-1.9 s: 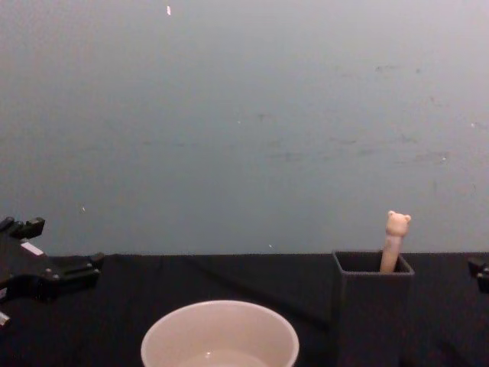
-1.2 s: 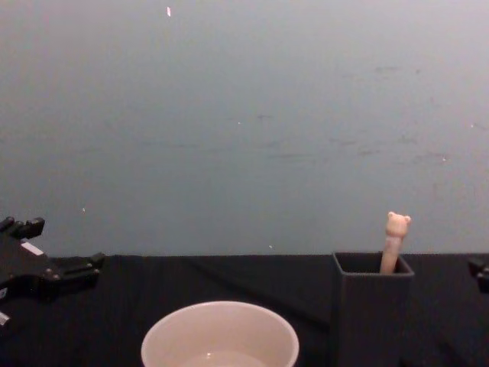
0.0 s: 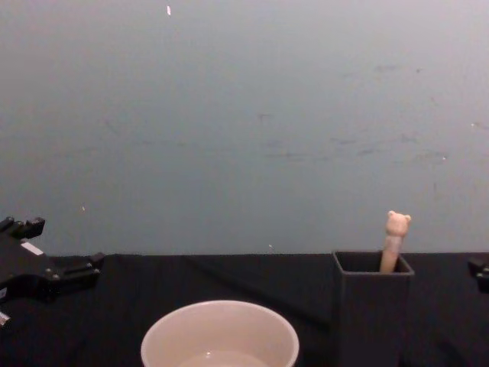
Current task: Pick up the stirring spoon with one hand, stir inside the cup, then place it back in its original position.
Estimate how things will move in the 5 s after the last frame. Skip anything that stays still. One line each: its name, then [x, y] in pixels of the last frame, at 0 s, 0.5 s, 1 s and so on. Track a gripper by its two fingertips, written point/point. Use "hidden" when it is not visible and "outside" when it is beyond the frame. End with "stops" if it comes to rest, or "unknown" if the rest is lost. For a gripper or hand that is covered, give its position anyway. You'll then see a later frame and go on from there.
metal spoon with pink bear handle: [380, 292] [380, 292] [380, 292] [380, 292] [380, 292] [380, 292] [380, 292] [380, 293] [378, 283] [380, 228] [368, 166]
robot's right gripper: [478, 266]/outside [477, 264]/outside [451, 246]/outside [400, 246]/[443, 227] [365, 239]/[405, 220] [358, 240]/[397, 221] [362, 237]/[392, 223] [374, 232]/[385, 227] [374, 230]/[383, 226] [376, 165]/[386, 162] [379, 87]/[389, 84]

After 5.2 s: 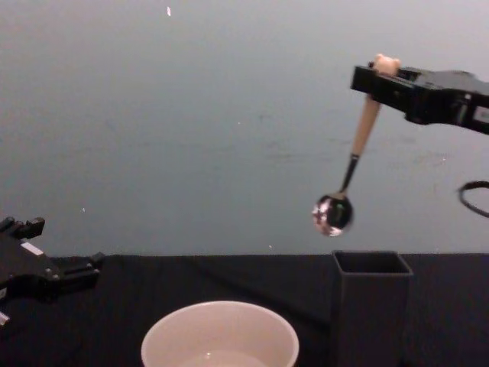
metal spoon with pink bear handle: [358, 146] [274, 189] [235, 258] [222, 286] [221, 300] [239, 306] [238, 321] [213, 313] [225, 304] [247, 295] [251, 313]
robot's right gripper: [357, 78]/[367, 75] [271, 117]/[281, 113] [223, 192]/[233, 184] [206, 227]/[217, 218] [203, 243]/[214, 233] [228, 246]/[238, 236] [230, 258]/[240, 247] [193, 253]/[204, 242] [209, 232]/[219, 223] [232, 235]/[242, 226] [238, 248]/[248, 237]

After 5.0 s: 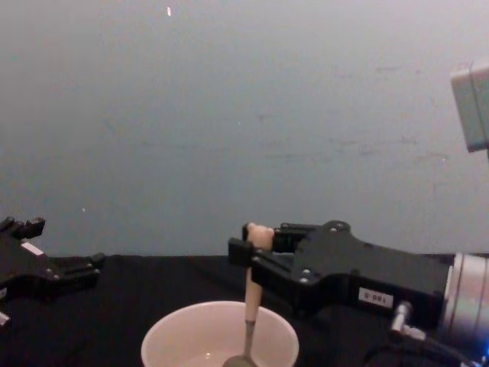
metal spoon with pink bear handle: [251, 313] [208, 328] [220, 299] [242, 296] [245, 302] [222, 308] [215, 308] [235, 297] [254, 309] [234, 330] [211, 317]
robot's right gripper: [238, 248]/[248, 237] [191, 263]/[203, 252] [208, 235]/[219, 227] [228, 235]/[238, 227] [241, 247]/[251, 237] [200, 264]/[211, 253] [204, 234]/[215, 226] [221, 234]/[232, 225] [243, 245]/[253, 236] [218, 269]/[229, 258] [194, 252]/[206, 243]

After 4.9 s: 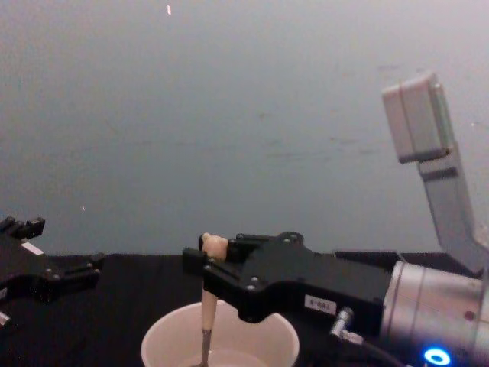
metal spoon with pink bear handle: [207, 321] [229, 298] [232, 298] [240, 276] [268, 190] [351, 141] [391, 174] [380, 221] [378, 255] [377, 274] [378, 285]
robot's right gripper: [192, 258]/[203, 248] [216, 238]/[227, 230] [219, 240]/[229, 231] [223, 222]/[234, 214] [263, 122]/[274, 116] [348, 70]/[360, 65] [388, 103]/[400, 98] [377, 156]/[389, 151] [372, 195]/[384, 191] [373, 211]/[385, 207] [373, 225]/[385, 221]

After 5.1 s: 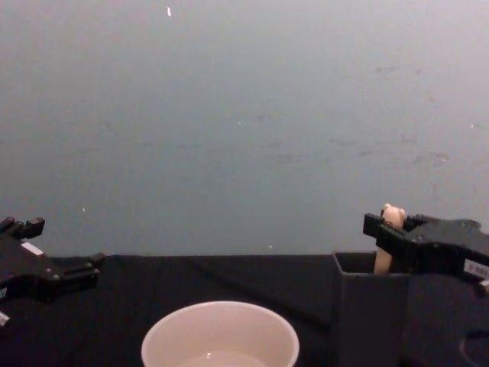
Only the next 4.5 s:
robot's right gripper: [373, 224]/[385, 221] [363, 224]/[390, 216] [351, 226]/[402, 212] [379, 147]/[435, 139] [440, 223]/outside [429, 292]/[485, 275] [430, 287]/[486, 270] stops

